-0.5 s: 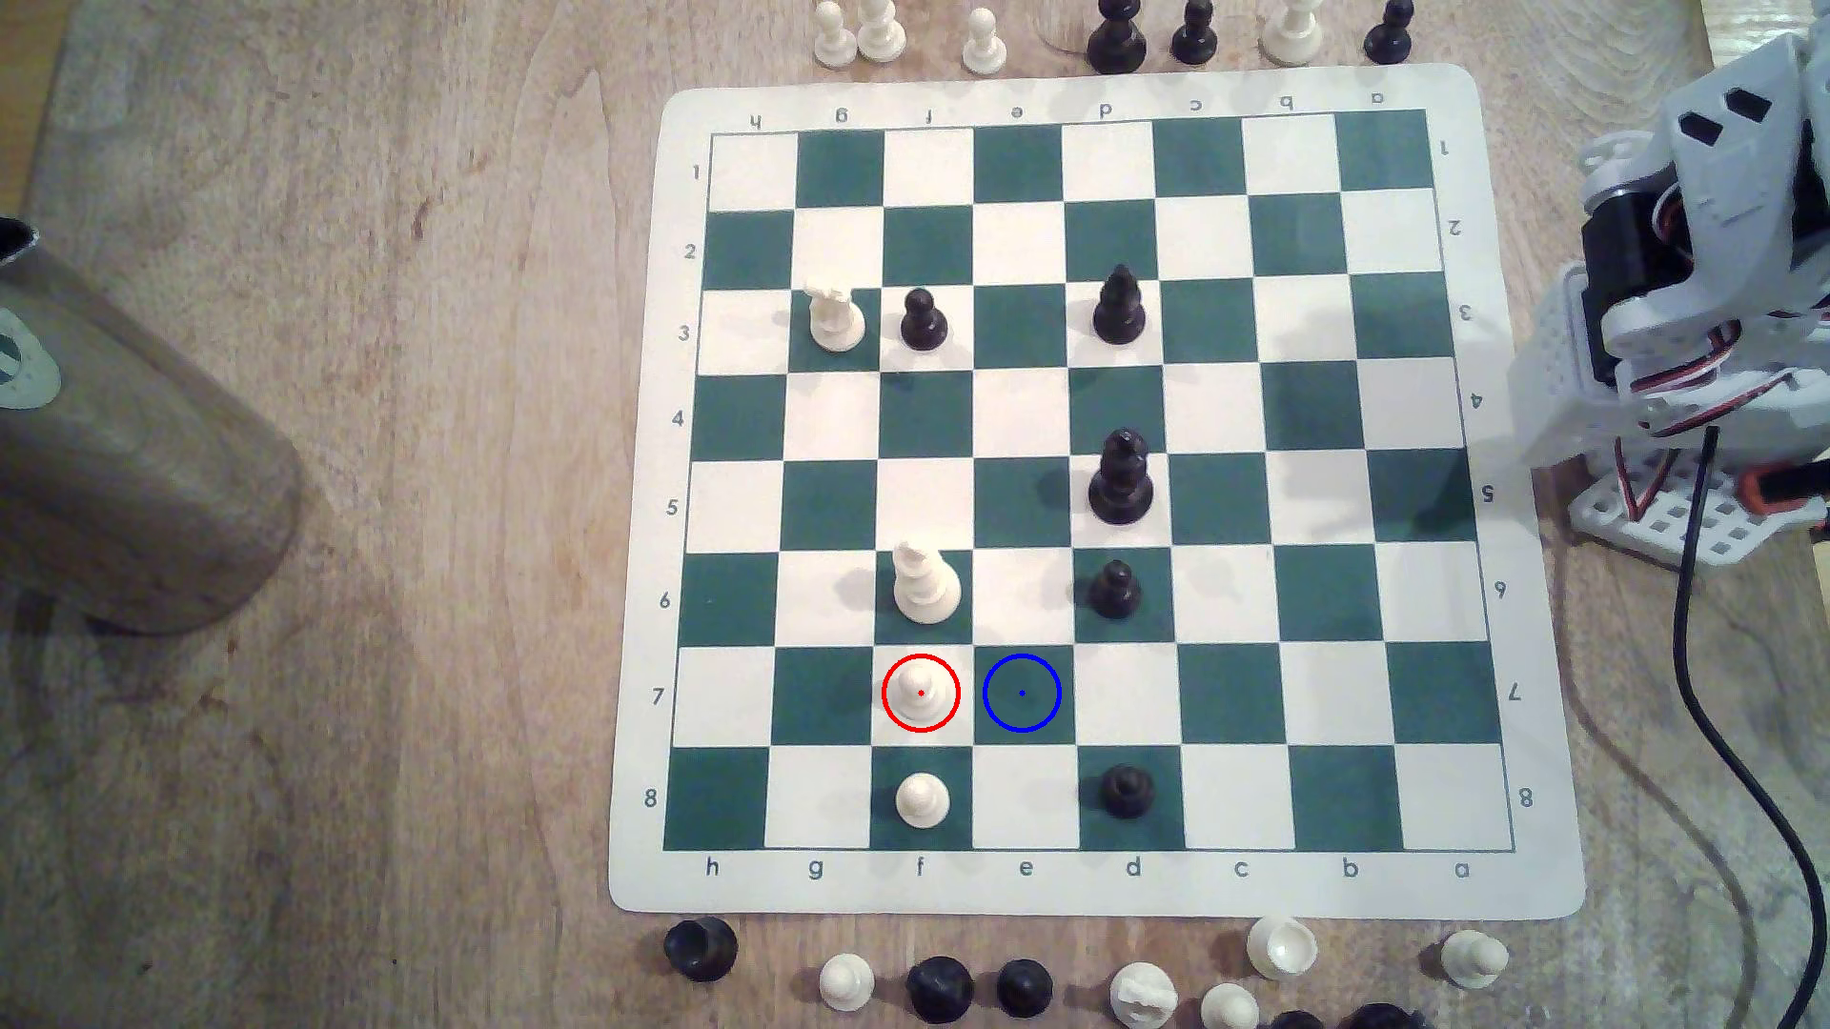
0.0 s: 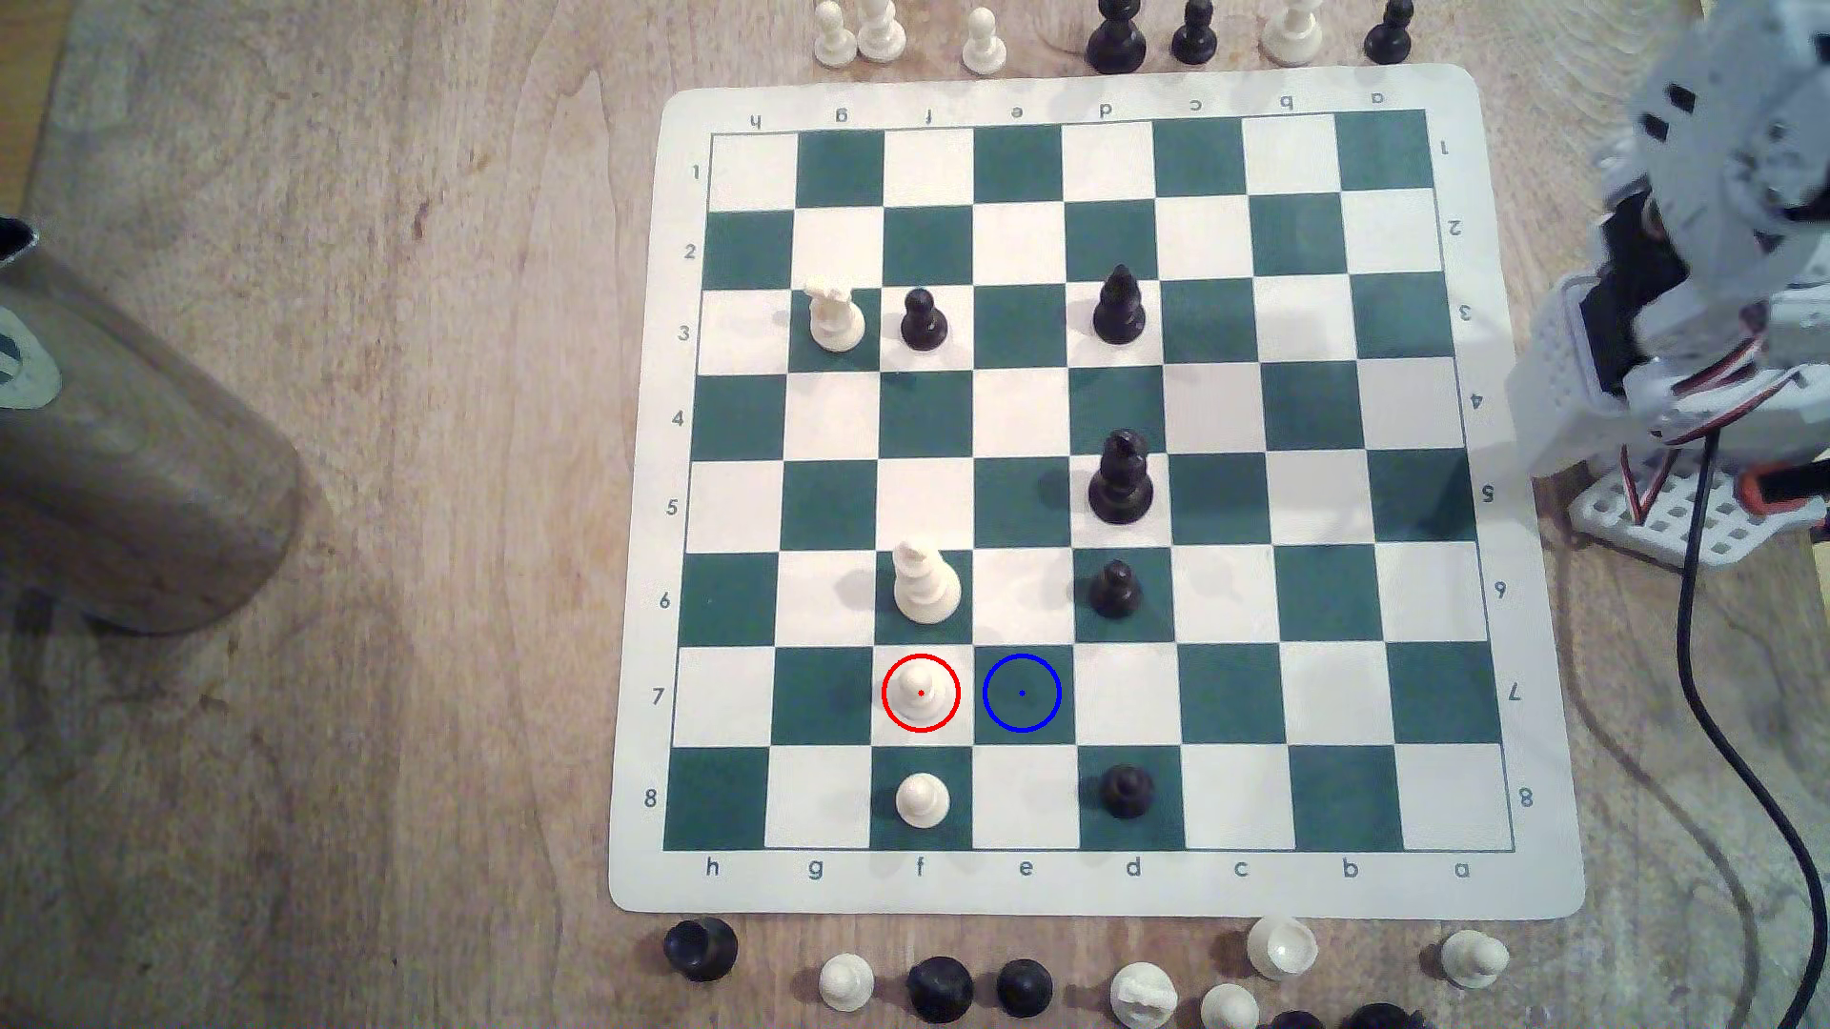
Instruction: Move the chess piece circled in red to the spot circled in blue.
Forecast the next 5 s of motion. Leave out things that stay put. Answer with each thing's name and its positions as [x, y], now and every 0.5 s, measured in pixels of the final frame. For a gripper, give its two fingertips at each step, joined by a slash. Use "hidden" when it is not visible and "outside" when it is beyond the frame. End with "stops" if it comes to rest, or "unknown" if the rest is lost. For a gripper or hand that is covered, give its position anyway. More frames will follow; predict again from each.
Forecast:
gripper: outside outside [1218, 157]/[1218, 158] [1233, 399]/[1255, 450] [1084, 517]/[1096, 579] [977, 645]/[983, 709] [939, 674]/[944, 728] [931, 677]/[933, 724] [930, 656]/[930, 703] [931, 674]/[933, 720] [911, 680]/[913, 727]

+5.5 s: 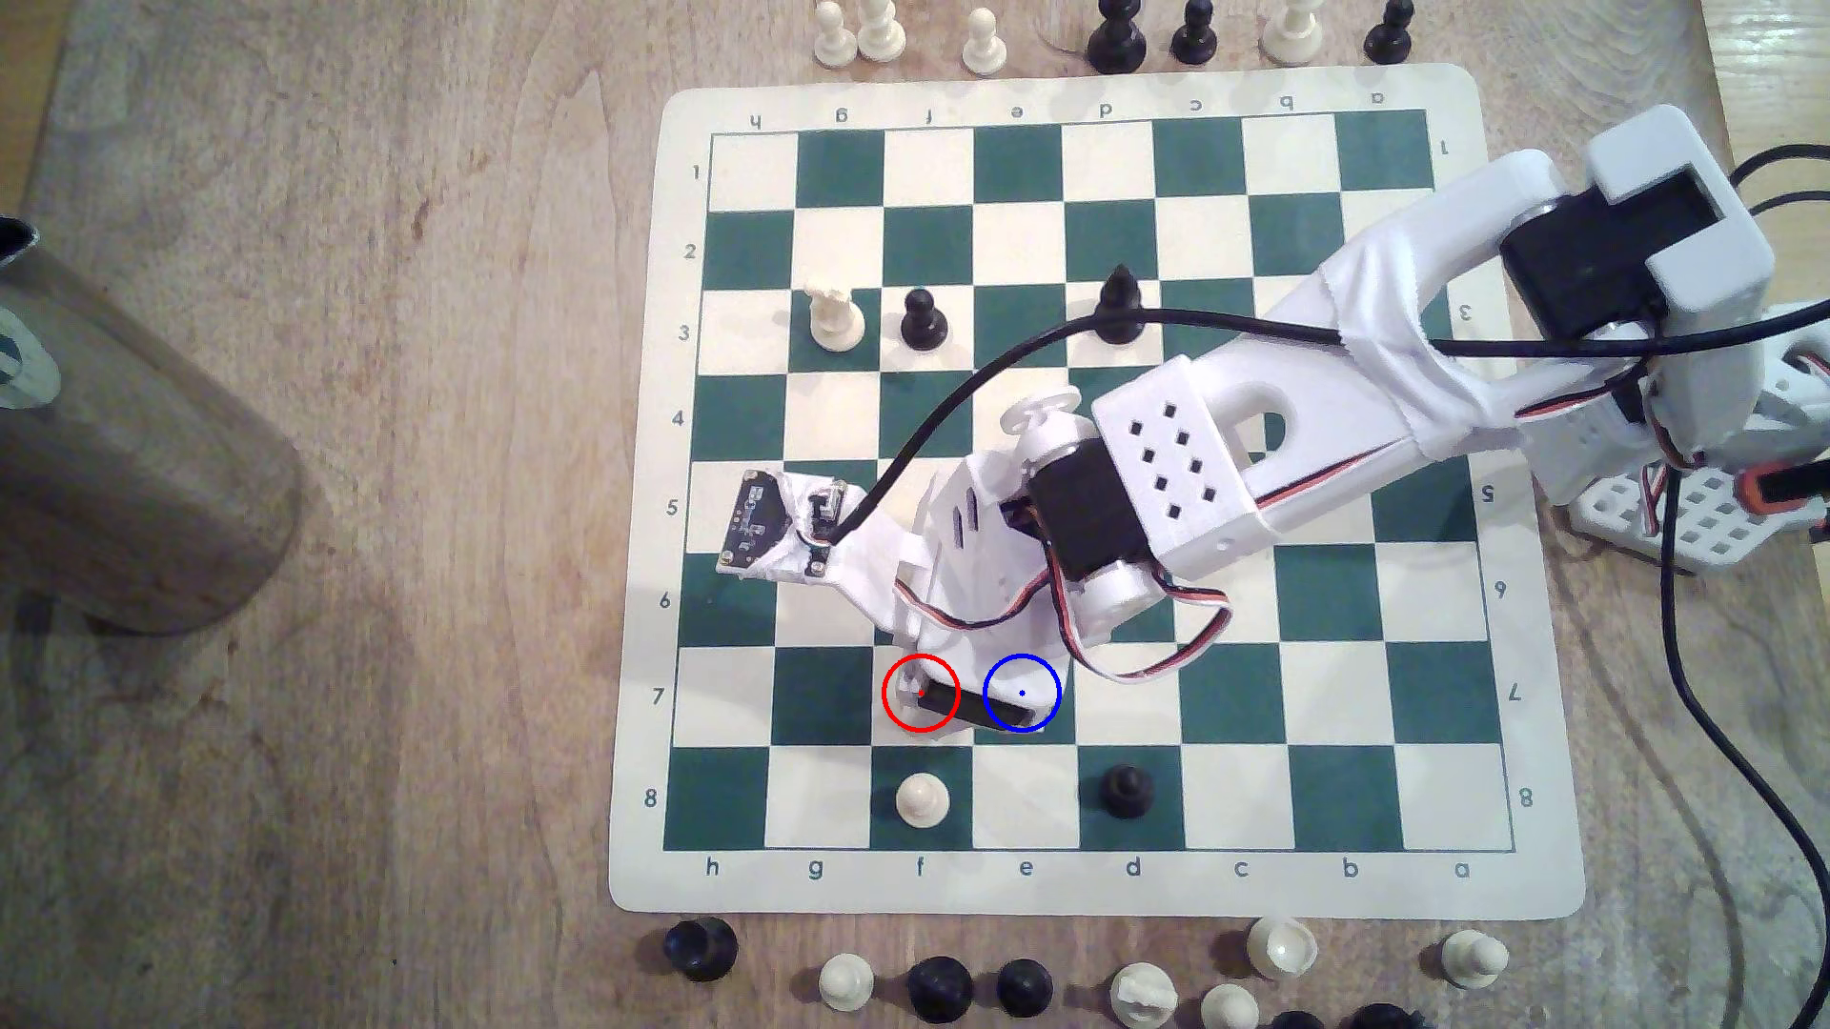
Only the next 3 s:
white pawn: hidden hidden [933, 660] [1024, 688] stops
gripper: [916, 681]/[917, 698] [897, 660]/[897, 677] [936, 650]/[939, 667] [999, 672]/[1003, 689] [1022, 675]/[1026, 691] [1026, 676]/[1030, 692] [1039, 672]/[1063, 757]

